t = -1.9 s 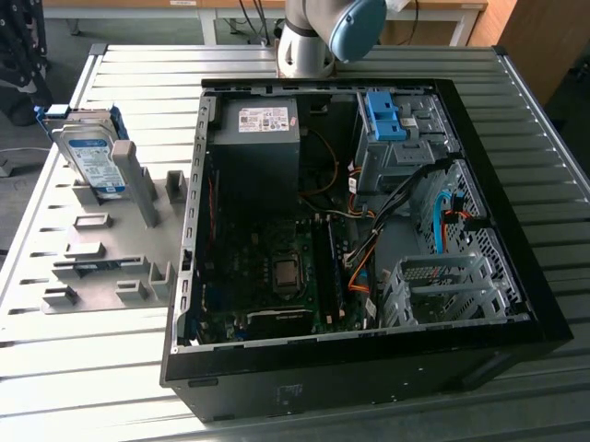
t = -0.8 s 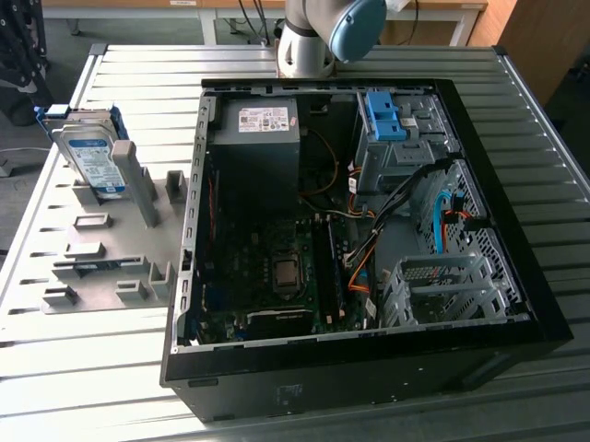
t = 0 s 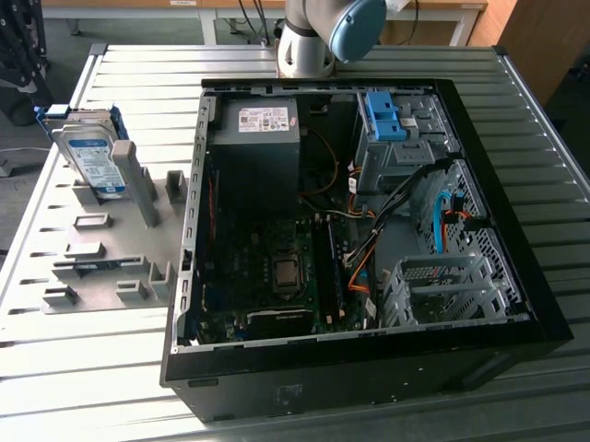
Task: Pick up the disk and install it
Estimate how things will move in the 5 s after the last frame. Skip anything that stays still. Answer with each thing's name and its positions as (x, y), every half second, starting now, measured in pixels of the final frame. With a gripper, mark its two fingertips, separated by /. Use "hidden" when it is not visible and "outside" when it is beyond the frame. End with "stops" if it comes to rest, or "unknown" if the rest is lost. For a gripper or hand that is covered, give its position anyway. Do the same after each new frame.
black two-finger gripper: (42, 106)/(53, 82) (42, 109)/(56, 85) (43, 112)/(60, 89) (44, 119)/(65, 96) (49, 125)/(68, 102) (53, 131)/(70, 107) (55, 135)/(72, 110) (57, 137)/(73, 112) (59, 140)/(73, 114) stops

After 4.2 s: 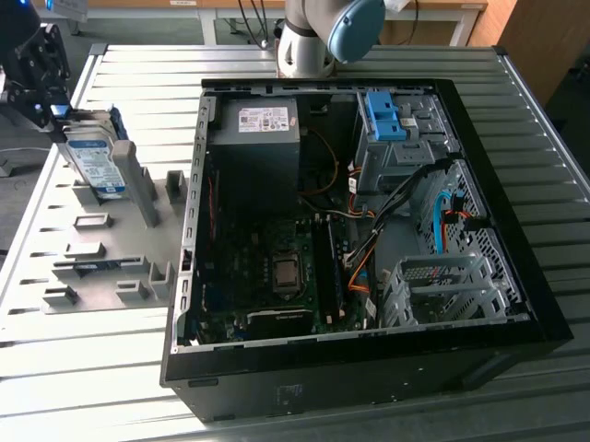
black two-finger gripper: (60, 141)/(74, 115) (60, 141)/(74, 116) (61, 142)/(74, 116) (61, 142)/(74, 116) (62, 143)/(75, 117) (62, 143)/(75, 117) (63, 144)/(75, 118) (63, 144)/(75, 118) (65, 146)/(76, 120) (66, 144)/(75, 125) (66, 144)/(74, 128)

